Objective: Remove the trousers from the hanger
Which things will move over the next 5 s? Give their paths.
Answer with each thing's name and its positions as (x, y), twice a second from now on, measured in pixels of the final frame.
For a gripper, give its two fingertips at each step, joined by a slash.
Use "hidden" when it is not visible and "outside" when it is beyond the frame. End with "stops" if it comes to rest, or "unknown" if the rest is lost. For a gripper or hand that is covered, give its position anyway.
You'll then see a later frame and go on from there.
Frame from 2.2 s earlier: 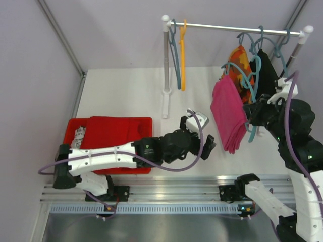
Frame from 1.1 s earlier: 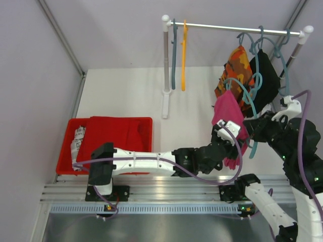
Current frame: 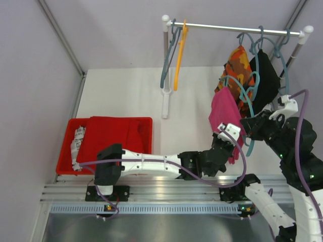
pink trousers: (227, 124) (223, 121) (220, 115) (212, 101) (209, 96) (208, 94) (207, 92) (191, 71) (144, 71) (118, 93) (87, 118)
teal hanger: (242, 110) (237, 107) (230, 108) (227, 108) (226, 108) (225, 108) (224, 109) (224, 124) stops
robot's left gripper: (232, 132)/(232, 132) (224, 116)/(224, 116) (218, 97)/(219, 97) (218, 82)/(218, 82) (219, 81)/(219, 82) (219, 79)/(219, 79) (213, 71)/(213, 72) (187, 38)/(187, 39) (133, 24)/(133, 24) (99, 62)/(100, 62) (52, 87)/(53, 87)
robot's right gripper: (242, 119)/(243, 119) (238, 116)/(239, 116) (232, 118)/(232, 119) (229, 118)/(230, 119) (225, 119)/(226, 120) (226, 120)/(227, 121) (224, 120)/(225, 120) (225, 132)/(226, 132) (228, 134)/(229, 134) stops

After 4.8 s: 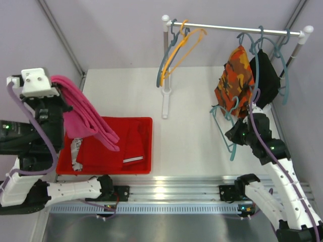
pink trousers: (84, 112) (94, 131) (86, 135) (77, 141) (92, 130) (101, 130) (109, 130) (113, 130) stops
teal hanger: (226, 125) (226, 124) (226, 125) (228, 126) (228, 126) (223, 125) (217, 124) (214, 123) stops
robot's left gripper: (57, 80)/(58, 80) (64, 98)/(65, 98) (56, 105)/(57, 105) (48, 115)/(49, 115) (86, 115)/(86, 115) (112, 117)/(112, 117) (125, 120)/(125, 121) (130, 127)/(135, 132) (129, 121)/(149, 125) (109, 136)/(120, 121) (105, 148)/(113, 132)
robot's right gripper: (227, 134)/(228, 134) (228, 132)/(229, 133) (228, 134)/(229, 134) (229, 135)/(230, 136) (229, 135)/(230, 136) (226, 134)/(227, 134) (221, 133)/(222, 133) (217, 133)/(217, 133) stops

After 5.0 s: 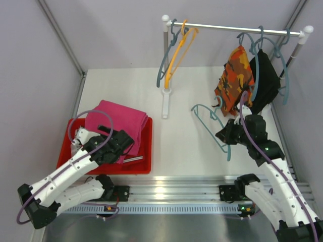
teal hanger: (215, 125) (215, 125) (215, 125) (215, 125) (216, 125) (218, 124) (220, 124) (221, 123) (221, 113) (221, 93) (217, 69)
robot's left gripper: (105, 148)/(113, 132) (104, 153)/(111, 140) (106, 148)/(110, 139) (106, 149)/(110, 139) (105, 140)/(105, 140) (97, 141)/(97, 141) (97, 145)/(97, 145) (95, 149)/(99, 134) (105, 126)/(122, 117) (107, 123)/(124, 115) (107, 124)/(124, 117)
robot's right gripper: (217, 134)/(218, 134) (217, 134)/(218, 134) (218, 134)/(219, 134) (218, 134)/(219, 134) (218, 134)/(219, 134) (219, 134)/(220, 134) (222, 133)/(223, 133) (222, 132)/(223, 133) (222, 127)/(223, 127) (223, 108)/(224, 109) (215, 74)/(216, 74)

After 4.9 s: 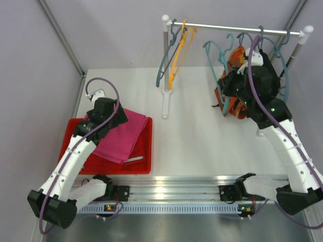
teal hanger: (219, 71) (213, 66) (206, 61) (201, 59) (202, 59) (201, 58) (198, 58) stops
robot's left gripper: (107, 124)/(124, 116) (105, 124)/(123, 117) (101, 124)/(118, 116) (96, 123)/(113, 114) (83, 128)/(97, 114) (77, 137)/(88, 120) (85, 139)/(96, 124) (93, 137)/(94, 137) (85, 138)/(85, 136) (89, 150)/(97, 133) (107, 161)/(113, 143)
robot's right gripper: (219, 81)/(220, 81) (212, 65)/(214, 65) (204, 65)/(205, 65) (199, 67)/(202, 67) (196, 75)/(217, 75) (207, 90)/(228, 89) (216, 100)/(237, 100) (216, 104)/(237, 104) (216, 104)/(237, 105) (215, 105)/(236, 106) (217, 111)/(237, 113)

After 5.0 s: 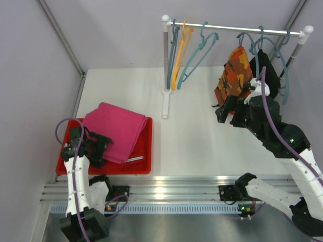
pink trousers: (112, 132) (112, 131) (108, 129) (100, 131) (101, 136) stops
robot's left gripper: (107, 161)/(113, 143) (109, 155)/(113, 143) (105, 147)/(106, 145) (94, 149)/(95, 146) (93, 160)/(101, 142) (73, 142)/(87, 126) (89, 108)/(105, 100) (99, 97)/(115, 92) (102, 101)/(117, 95) stops
robot's right gripper: (217, 111)/(237, 113) (216, 112)/(237, 114) (216, 112)/(236, 114) (216, 112)/(236, 115) (216, 112)/(236, 114) (228, 89)/(251, 92) (245, 64)/(270, 69) (241, 68)/(261, 71) (243, 68)/(253, 69) (244, 71)/(251, 71) (249, 72)/(250, 72)

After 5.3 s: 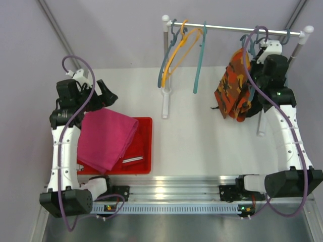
orange camouflage trousers: (234, 86) (238, 84) (237, 91) (234, 110) (240, 123) (247, 131) (244, 129) (244, 126) (242, 119) (228, 111) (216, 105)
blue-grey hanger: (251, 63) (256, 57) (256, 64) (254, 85) (258, 99) (262, 107) (262, 106) (262, 103) (259, 98) (250, 95) (241, 92)
robot's left gripper: (101, 102)/(117, 97) (97, 89)/(114, 86) (119, 85)/(134, 89) (171, 107)/(185, 119) (213, 123)/(230, 139) (230, 126)/(248, 141) (233, 124)/(251, 138) (247, 126)/(247, 126) (241, 112)/(241, 112) (230, 102)/(230, 102) (209, 85)/(209, 85)
robot's right gripper: (250, 71)/(252, 71) (256, 63)/(257, 63) (256, 73)/(257, 73) (253, 95)/(255, 95) (254, 109)/(256, 110) (254, 112)/(255, 112) (255, 111)/(256, 111) (255, 110)/(256, 110) (252, 108)/(253, 108) (247, 107)/(248, 107) (243, 107)/(244, 107)

